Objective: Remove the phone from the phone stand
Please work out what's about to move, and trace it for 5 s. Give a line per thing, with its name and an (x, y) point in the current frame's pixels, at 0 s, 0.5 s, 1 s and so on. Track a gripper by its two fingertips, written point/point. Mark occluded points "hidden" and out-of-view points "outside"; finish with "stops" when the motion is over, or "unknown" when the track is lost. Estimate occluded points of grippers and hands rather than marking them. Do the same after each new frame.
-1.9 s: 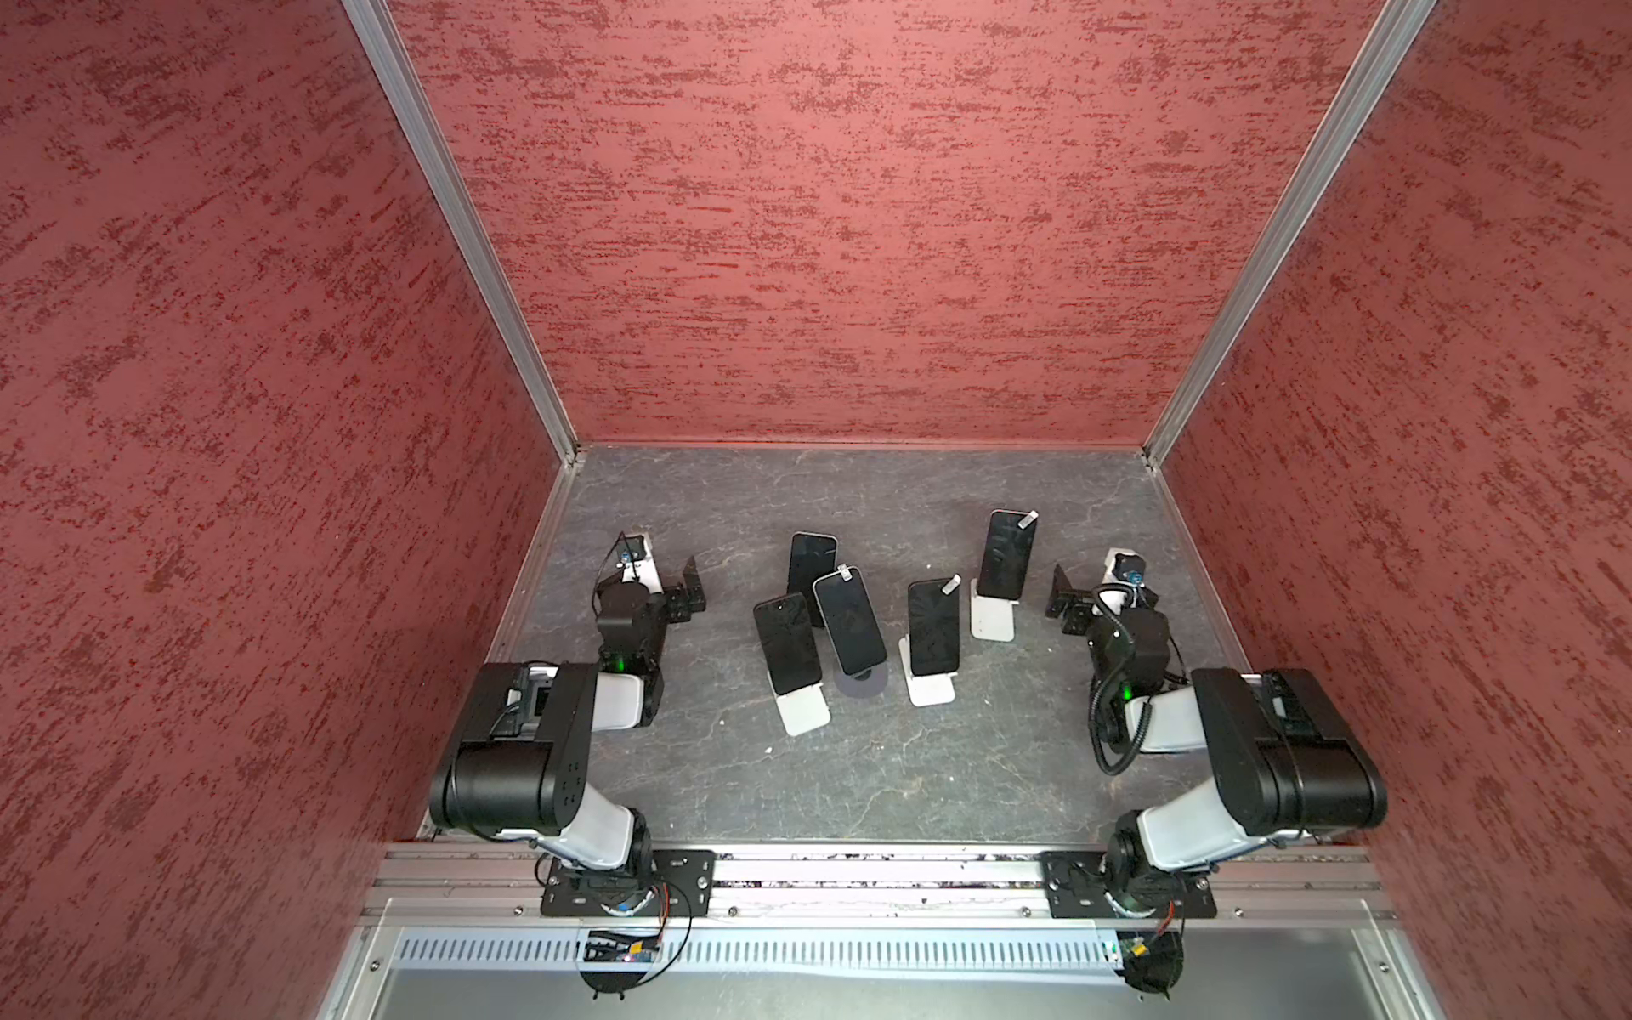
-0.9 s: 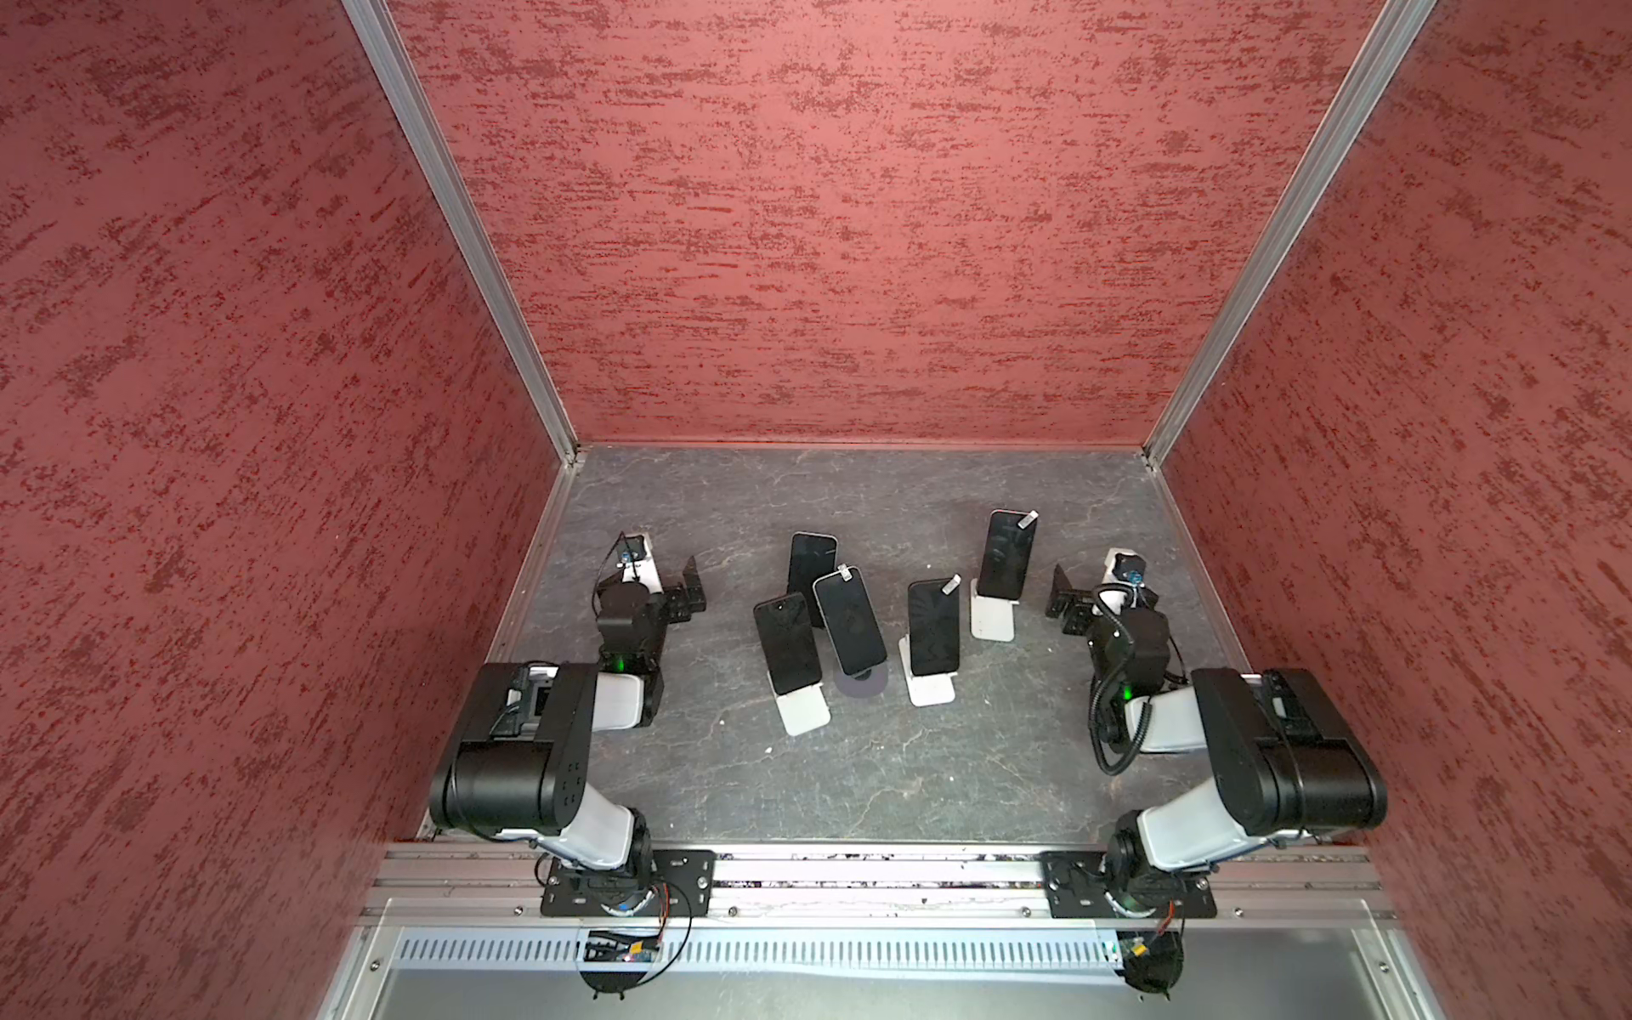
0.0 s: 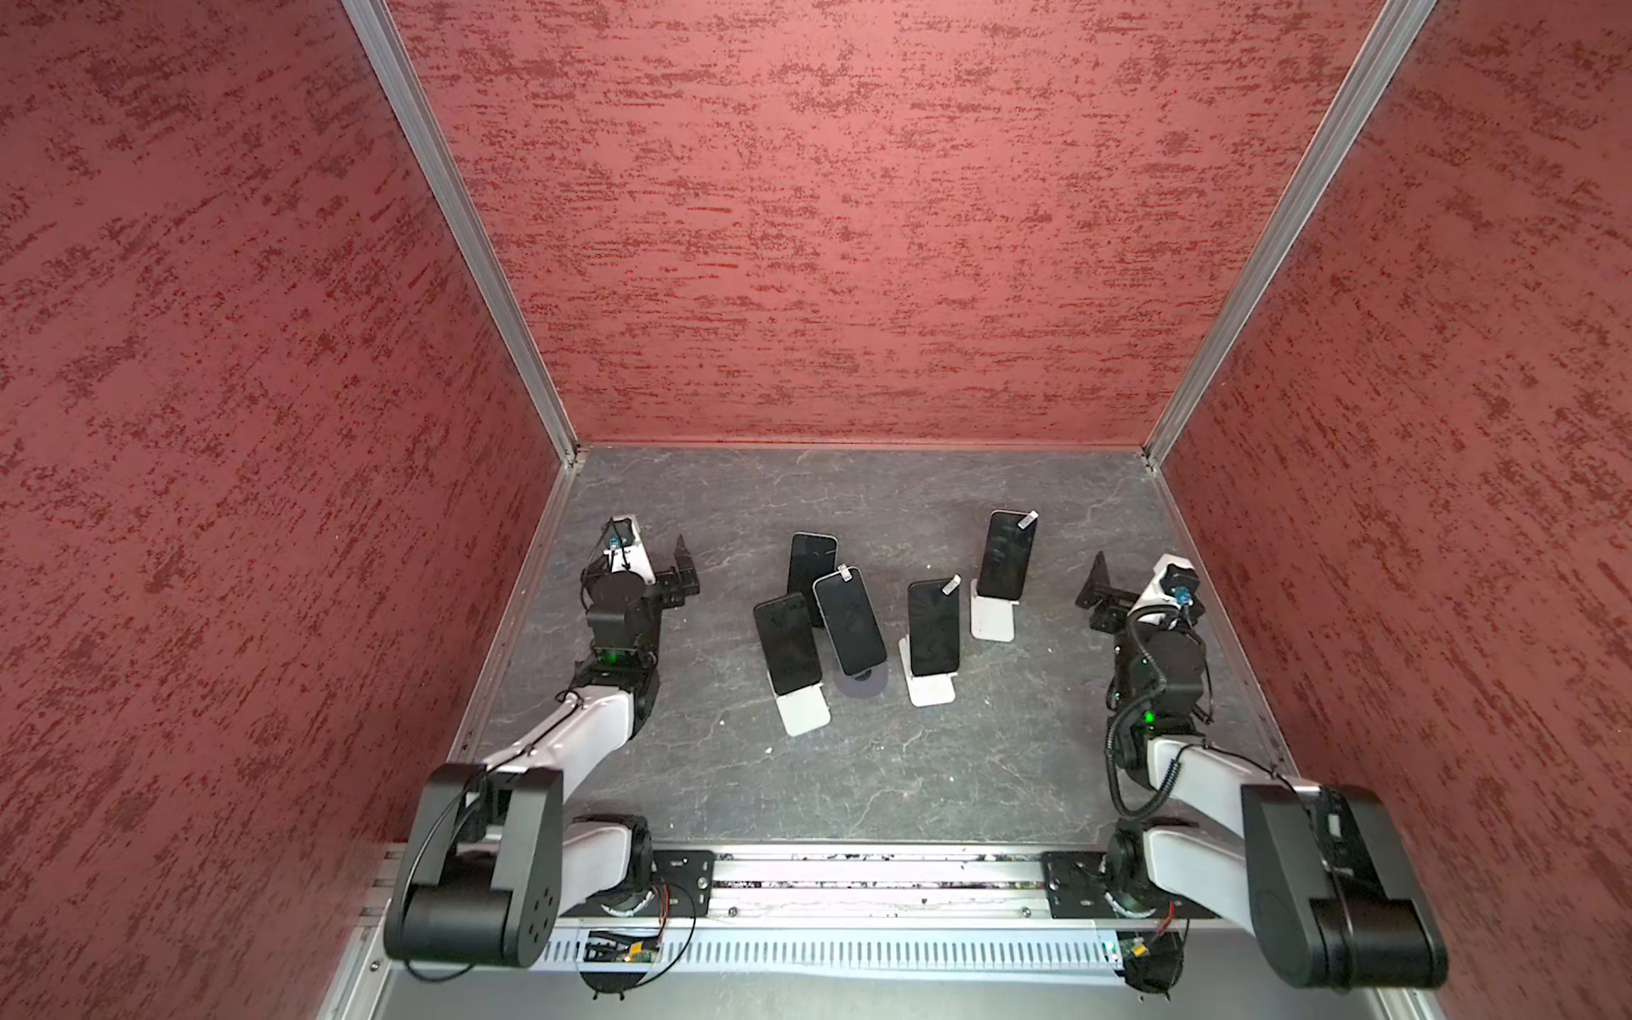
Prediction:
black phone with small sticker: (1007, 556) (1007, 556) (1007, 556) (1007, 556) (1007, 556) (1007, 556) (1007, 556) (1007, 556) (1012, 549) (1029, 552) (1051, 581)
robot's left gripper: (615, 549)/(680, 539) (662, 558)/(731, 552) (722, 596)/(787, 599) (781, 621)/(836, 634) (798, 609)/(848, 628) (791, 596)/(841, 613) stops
robot's right gripper: (1103, 554)/(1171, 573) (1111, 537)/(1173, 569) (1069, 563)/(1127, 587) (1017, 565)/(1072, 581) (981, 546)/(1039, 554) (980, 555)/(1041, 560) (977, 549)/(1031, 554) (980, 550)/(1025, 555) (986, 548)/(1032, 551) (1010, 548)/(1060, 549) (1044, 581)/(1092, 585)

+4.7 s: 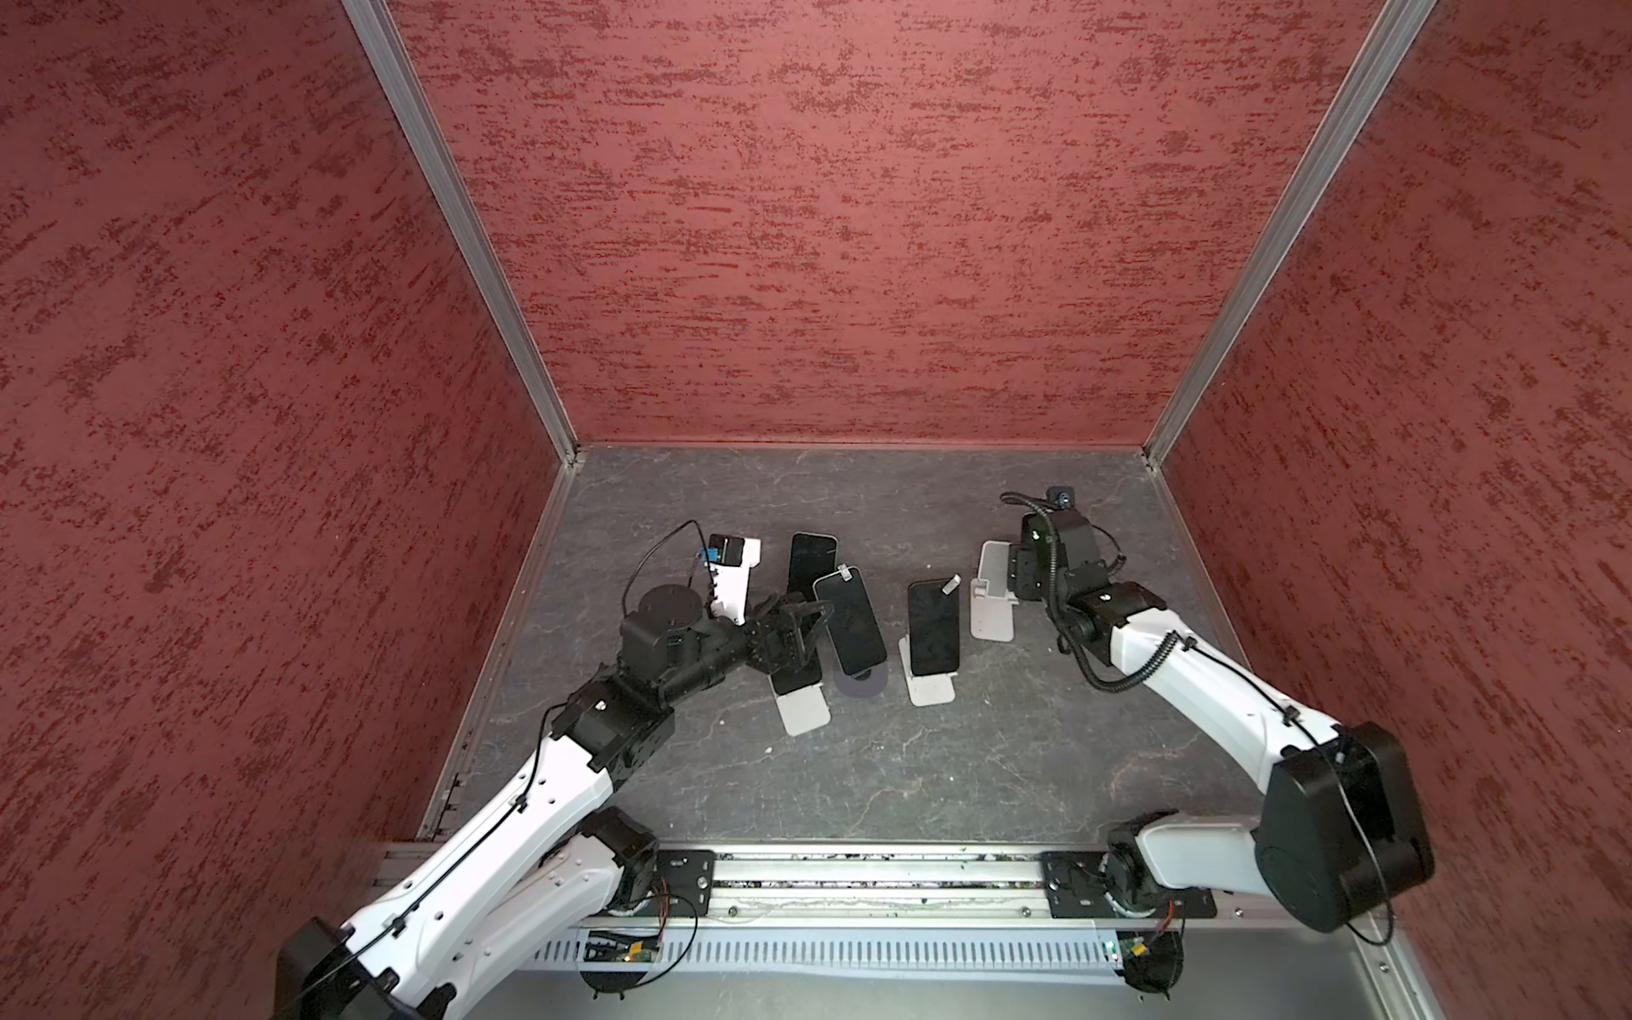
black phone with small sticker: (1035, 556) (1055, 589) stops
robot's right gripper: (1021, 554)/(1071, 556) (1039, 593)/(1085, 598) (1027, 577)/(1070, 582) (1022, 581)/(1063, 585) (1016, 579)/(1056, 581) (1016, 578)/(1057, 579) (1017, 577)/(1063, 579) (1032, 577)/(1081, 583) (1038, 555)/(1099, 567) (997, 562)/(1056, 569) (973, 565)/(1030, 568)

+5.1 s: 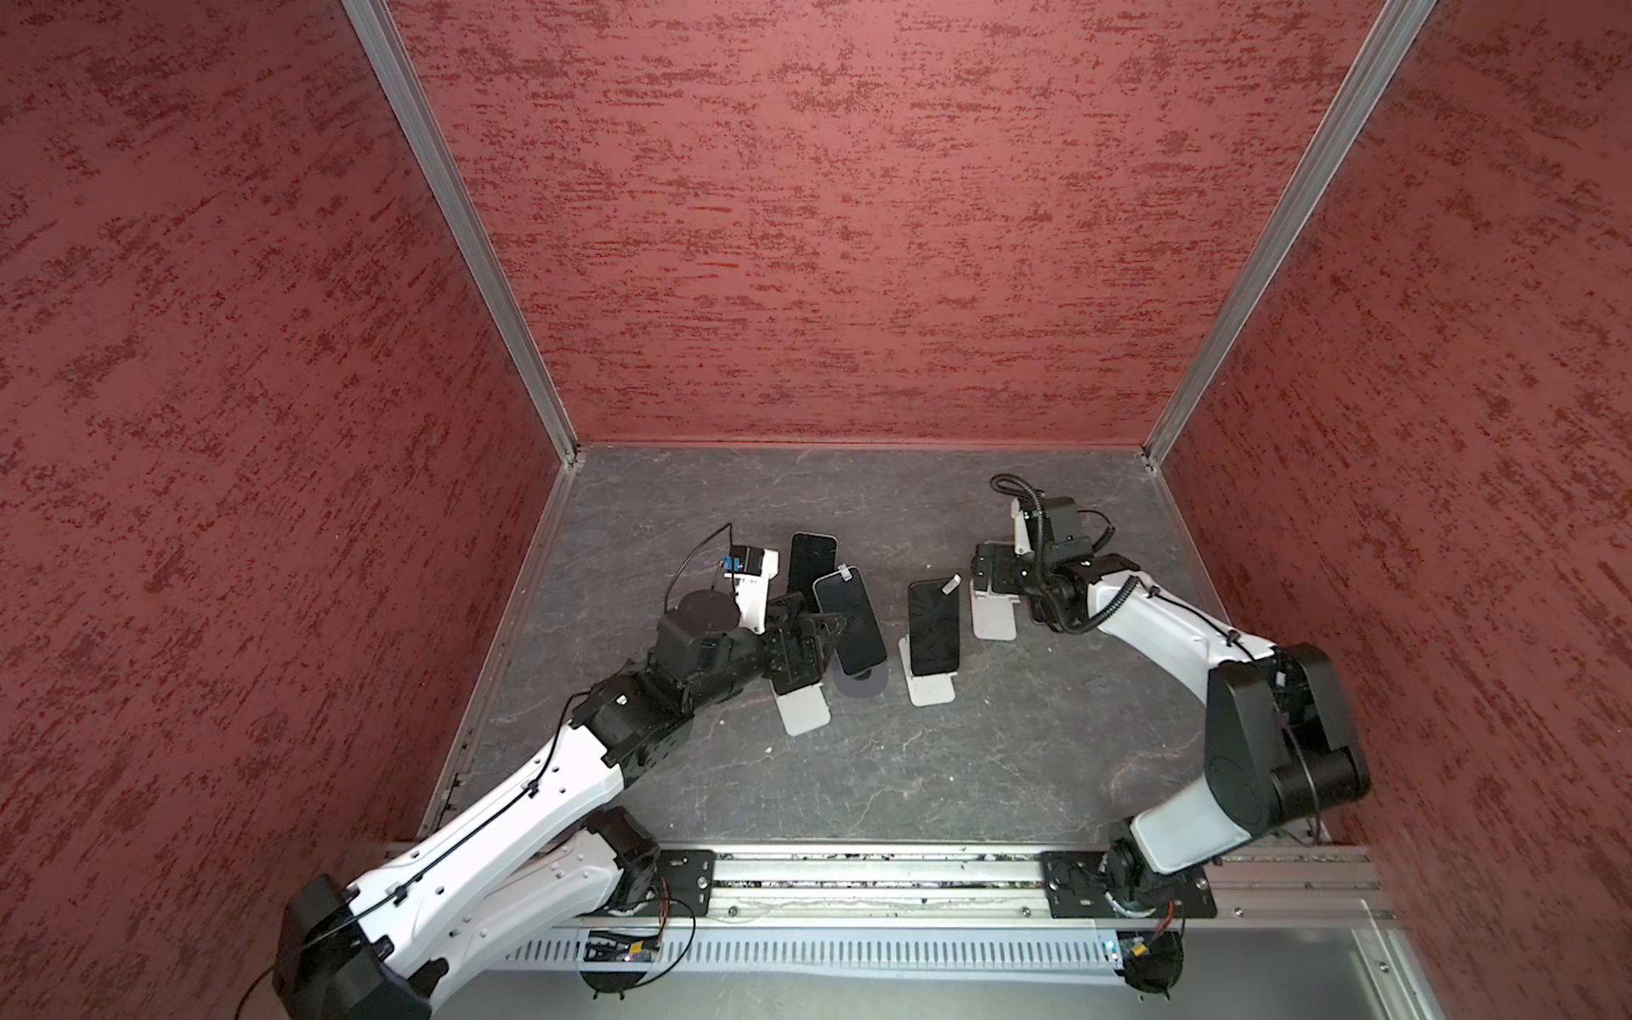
white folding phone stand: (997, 589) (997, 589) (997, 589) (989, 578) (978, 535) (980, 504) (1009, 498) stops
robot's right gripper: (972, 565)/(1030, 568) (971, 545)/(1022, 549) (978, 553)/(1017, 556) (975, 547)/(1015, 549) (959, 502)/(997, 500) (972, 467)/(1010, 465) (999, 471)/(1036, 469) (1004, 457)/(1041, 455) (1008, 463)/(1045, 461) stops

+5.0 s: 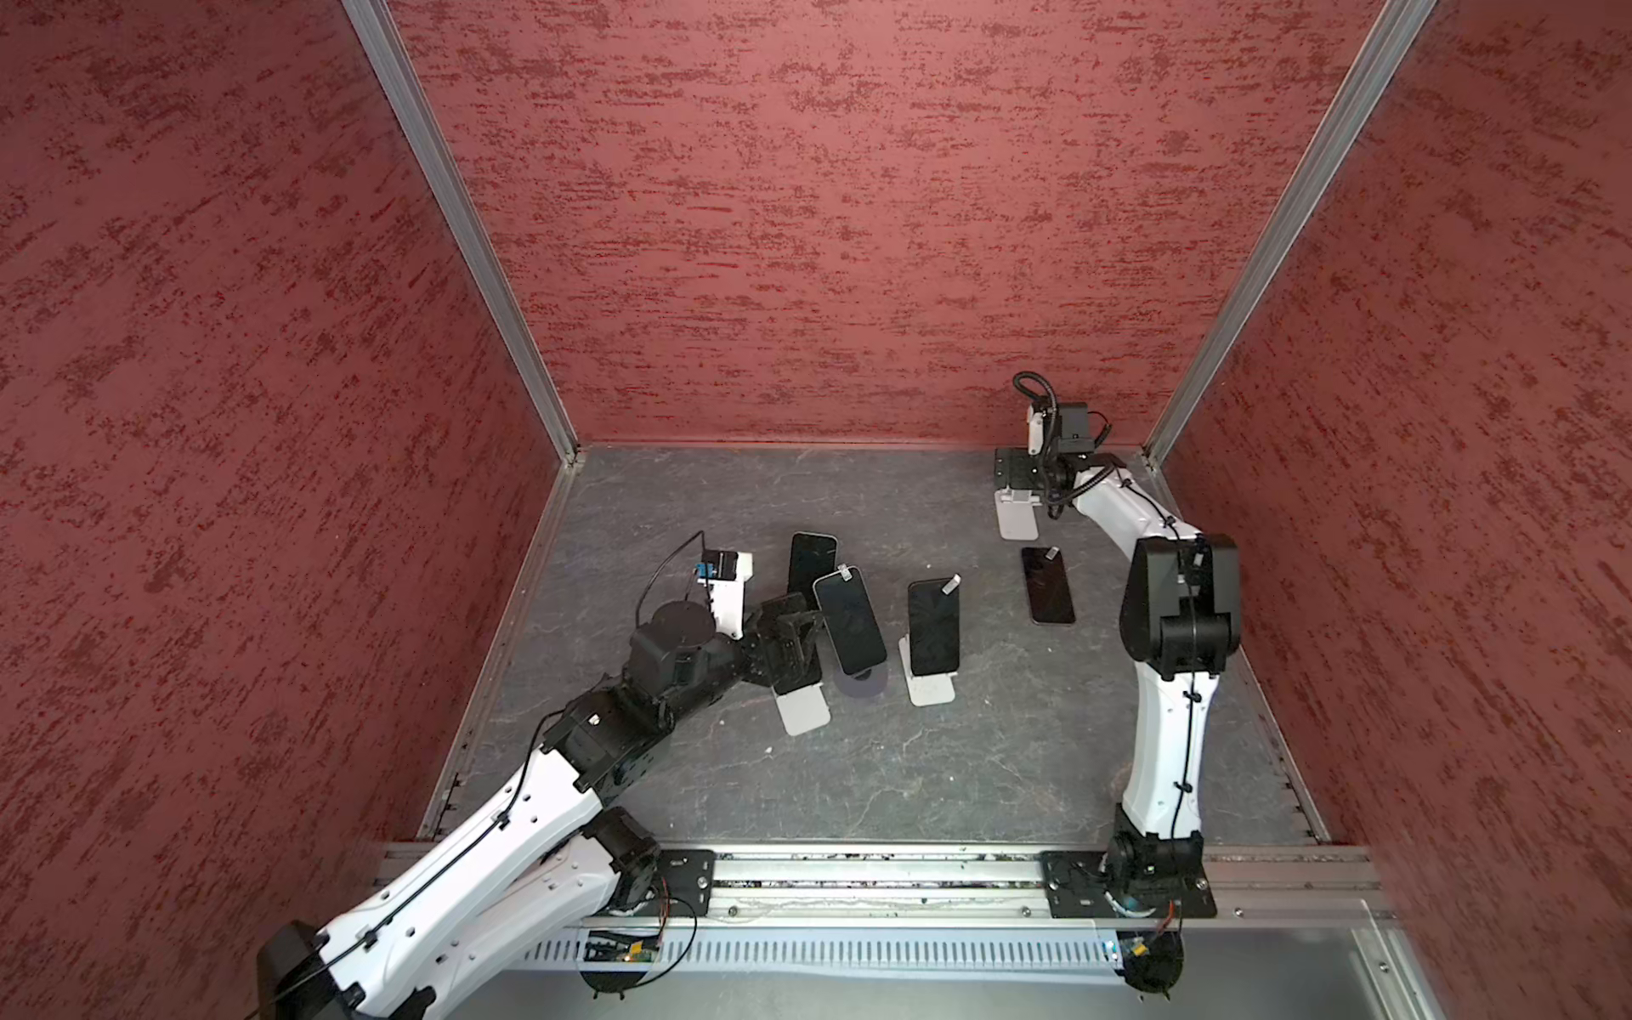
robot's left gripper: (763, 608)/(821, 617) (775, 609)/(831, 619) (772, 612)/(830, 621) (773, 616)/(832, 626) (779, 632)/(840, 645) (769, 637)/(833, 648) (760, 634)/(824, 643) stops
robot's right gripper: (1002, 465)/(1055, 465) (1016, 463)/(1074, 471) (988, 502)/(1044, 513) (969, 519)/(1028, 524) (948, 571)/(1007, 568) (938, 600)/(997, 590) (916, 636)/(976, 620) (902, 650)/(962, 634) stops

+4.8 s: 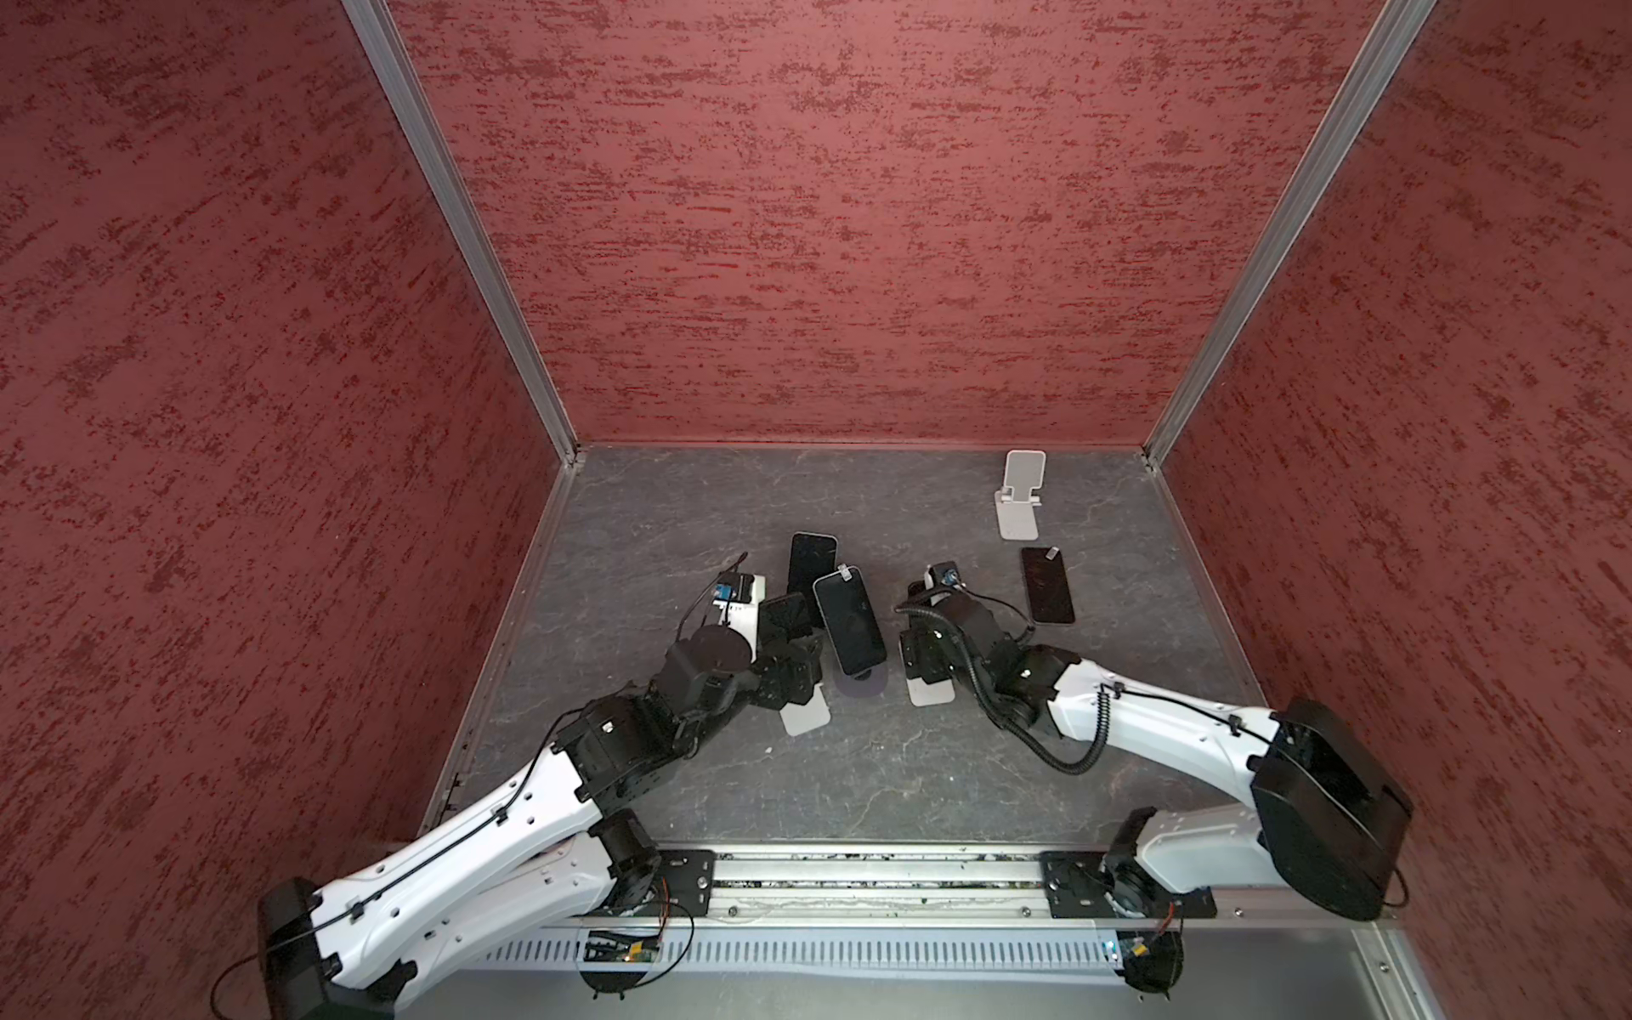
black phone with small sticker: (933, 627) (933, 627) (933, 627) (935, 615) (936, 599) (938, 589) (955, 572) (977, 567) (994, 580) (1009, 598) (1010, 610)
robot's right gripper: (901, 638)/(956, 623) (907, 635)/(952, 623) (910, 633)/(956, 621) (911, 622)/(958, 610) (910, 606)/(958, 595) (915, 593)/(964, 581) (933, 577)/(982, 567) (955, 567)/(1002, 560) (974, 585)/(1020, 582) (989, 600)/(1034, 600) (989, 611)/(1032, 611)

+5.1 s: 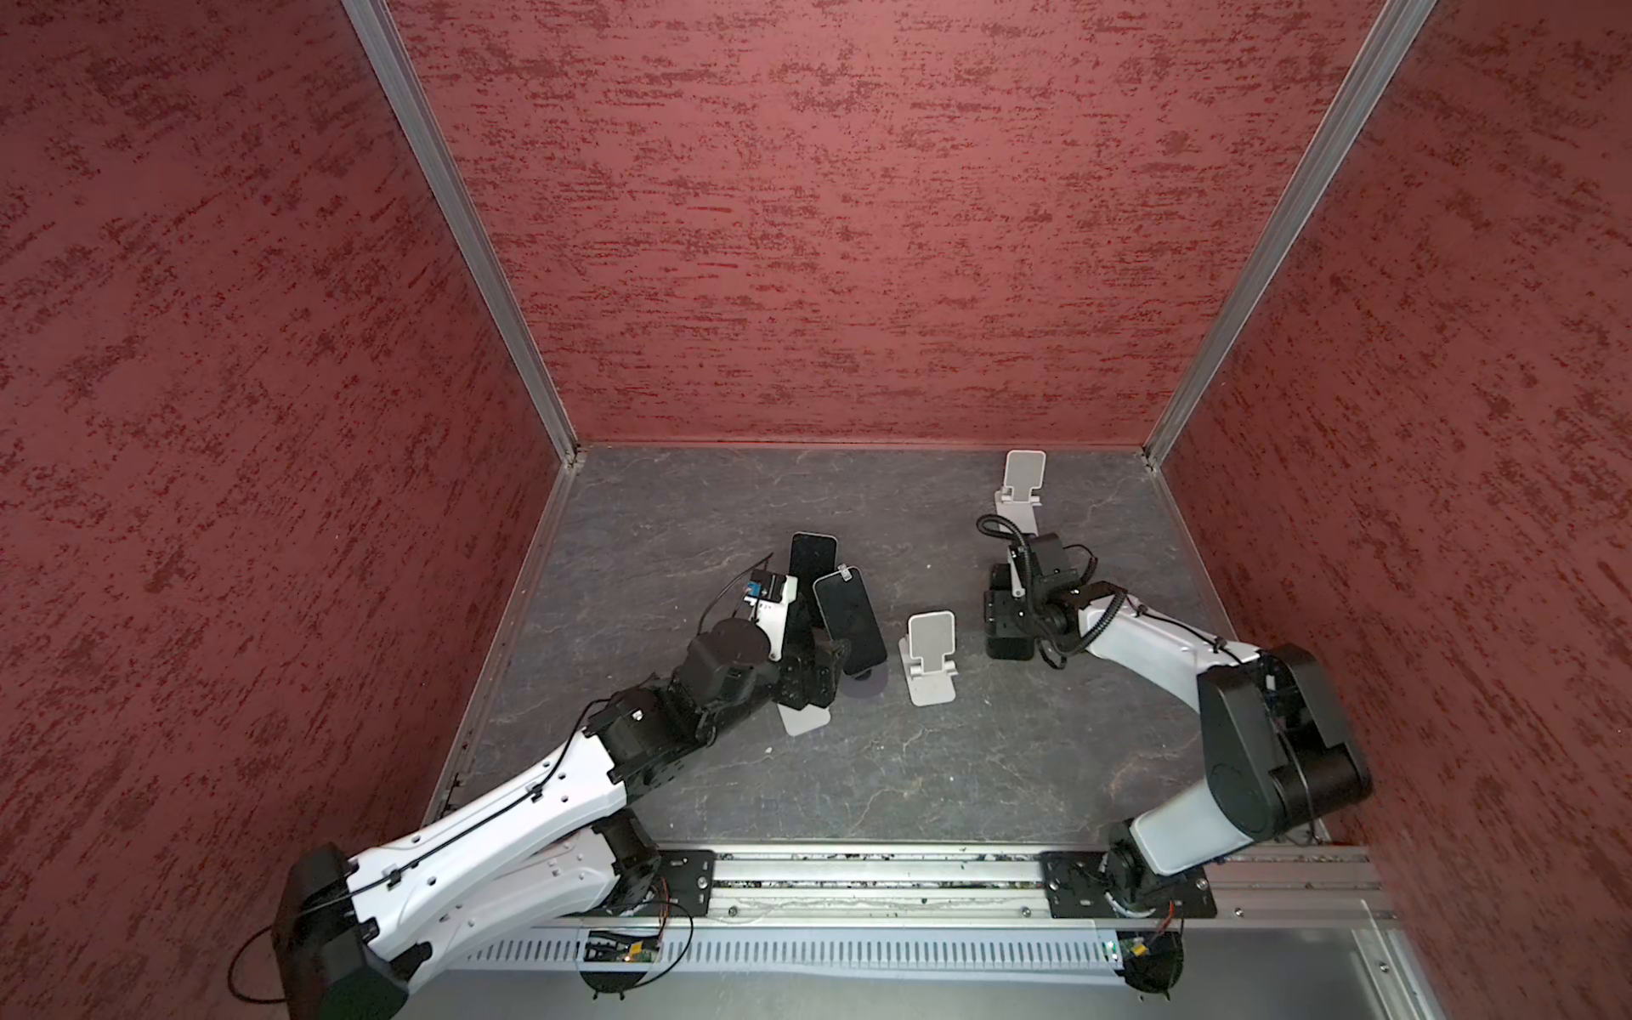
robot's right gripper: (988, 614)/(1032, 614) (983, 607)/(1026, 606) (979, 602)/(1022, 601) (977, 603)/(1018, 601) (974, 602)/(1016, 600) (973, 601)/(1014, 599) (972, 600)/(1012, 597) stops

